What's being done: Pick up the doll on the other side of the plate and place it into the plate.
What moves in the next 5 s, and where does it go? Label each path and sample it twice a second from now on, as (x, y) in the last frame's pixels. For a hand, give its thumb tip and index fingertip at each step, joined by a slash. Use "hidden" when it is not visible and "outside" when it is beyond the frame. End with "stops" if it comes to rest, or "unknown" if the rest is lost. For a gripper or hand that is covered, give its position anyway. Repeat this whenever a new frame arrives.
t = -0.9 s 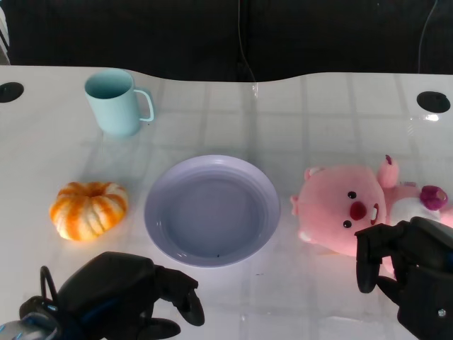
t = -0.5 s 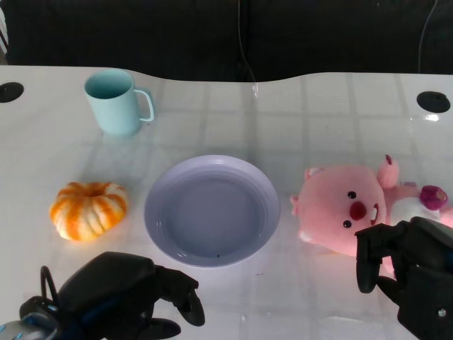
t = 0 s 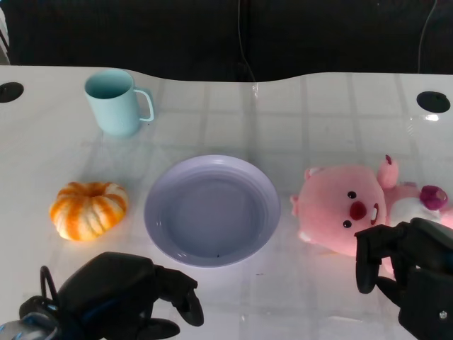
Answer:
pink plush doll: (372, 212) (372, 212) (372, 212) (372, 212) (371, 208) (367, 196) (366, 193) (362, 192) (354, 162) (319, 146) (234, 162)
hand on the left: (178, 329)/(200, 324) (178, 330)/(200, 324) (179, 330)/(201, 324) (184, 329)/(205, 324) (190, 328)/(212, 322) (188, 334)/(210, 327) (193, 339)/(217, 339) (192, 339)/(216, 339) (193, 339)/(217, 339) (195, 339)/(219, 339) (198, 339)/(222, 339)
hand on the right: (377, 279)/(365, 291) (376, 262)/(365, 229) (375, 245)/(366, 167) (390, 247)/(387, 169) (393, 239)/(398, 176) (382, 228)/(389, 173) (381, 217)/(385, 173) (377, 211)/(382, 174) (370, 192)/(380, 144) (337, 180)/(346, 124) (261, 189)/(256, 134)

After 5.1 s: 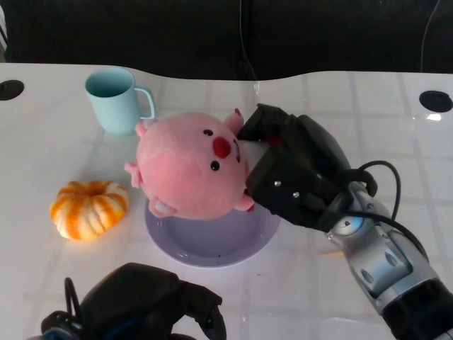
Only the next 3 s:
pink plush doll: (217, 166) (205, 178) (220, 195) stops
purple plate: (212, 211) (216, 212) (222, 211) stops
hand on the left: (198, 339)/(222, 339) (199, 339)/(224, 339) (198, 339)/(223, 339) (200, 338)/(223, 335) (199, 337)/(221, 334) (190, 337)/(212, 334) (184, 338)/(206, 334)
hand on the right: (246, 191)/(239, 136) (234, 202)/(223, 140) (242, 197)/(233, 140) (299, 172)/(282, 121) (341, 217)/(317, 179) (357, 250)/(328, 228) (362, 265)/(331, 254)

